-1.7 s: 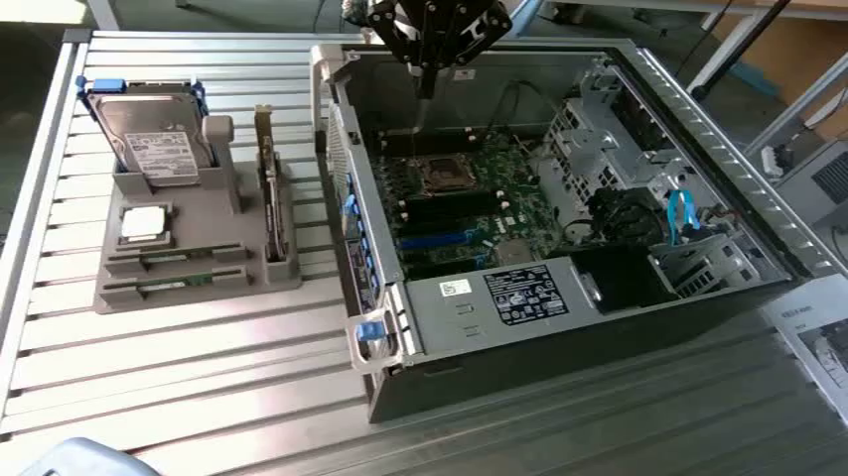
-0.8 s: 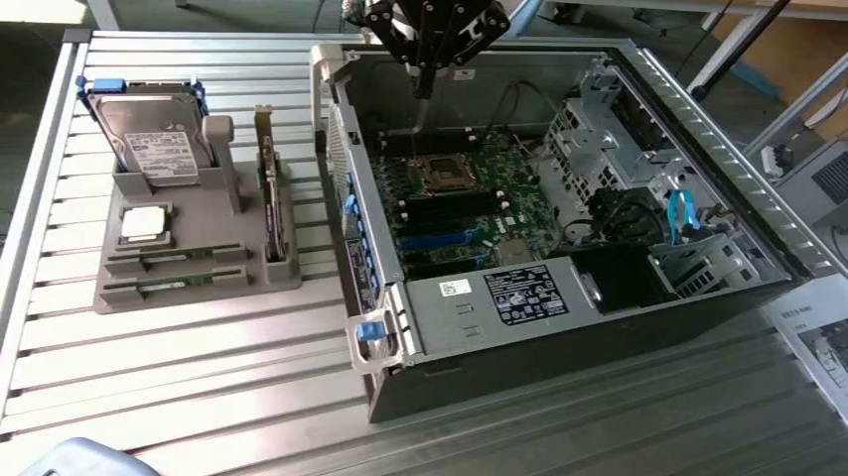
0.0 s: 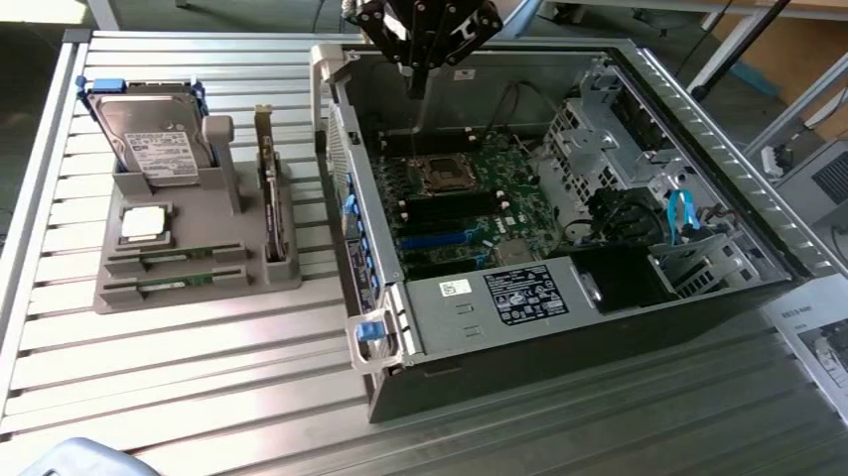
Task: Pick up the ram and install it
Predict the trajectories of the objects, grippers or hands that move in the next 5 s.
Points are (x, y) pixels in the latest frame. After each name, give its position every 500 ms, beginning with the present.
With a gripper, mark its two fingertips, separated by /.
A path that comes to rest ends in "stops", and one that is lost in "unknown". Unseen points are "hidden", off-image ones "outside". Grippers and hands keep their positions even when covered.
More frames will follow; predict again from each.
black two-finger gripper: (412, 98)/(419, 98) (407, 98)/(413, 98) (401, 99)/(408, 99) (396, 99)/(403, 99) (391, 99)/(398, 99) (383, 100)/(390, 100) (376, 100)/(383, 100) (369, 100)/(375, 100) (359, 101)/(366, 101) (348, 101)/(355, 101) (337, 102)/(344, 102)

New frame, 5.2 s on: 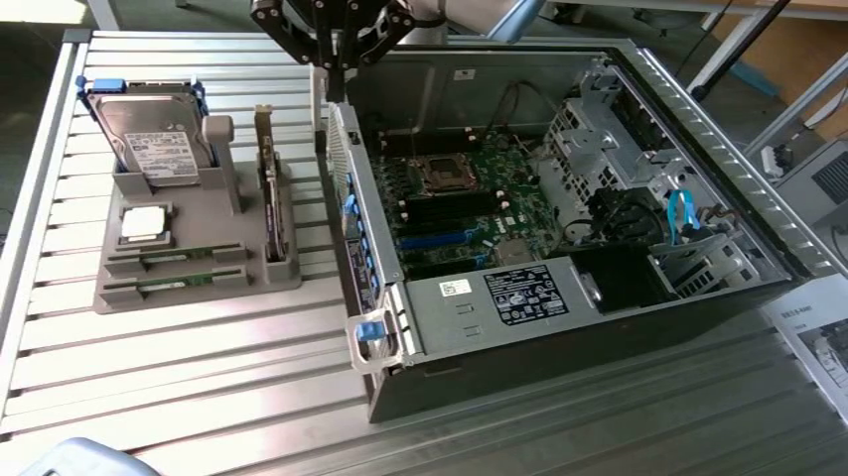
black two-finger gripper: (333, 102)/(339, 102) (321, 102)/(328, 102) (309, 102)/(317, 102) (297, 102)/(305, 102) (285, 103)/(293, 103) (272, 103)/(280, 103) (257, 104)/(264, 104) (241, 104)/(249, 104) (225, 105)/(233, 105) (210, 106)/(218, 106) (193, 107)/(201, 107)

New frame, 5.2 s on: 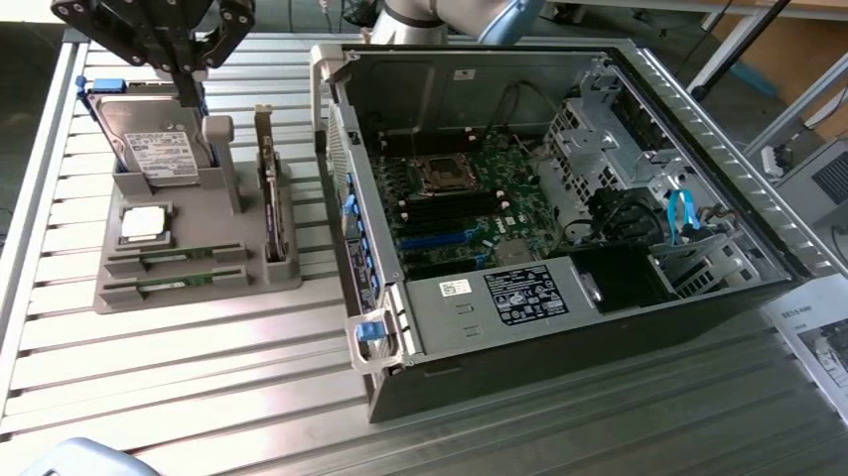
black two-finger gripper: (187, 107)/(195, 107) (170, 108)/(179, 108) (154, 108)/(163, 108) (141, 108)/(151, 108) (135, 108)/(145, 108) (134, 108)/(143, 108) (126, 109)/(135, 109) stops

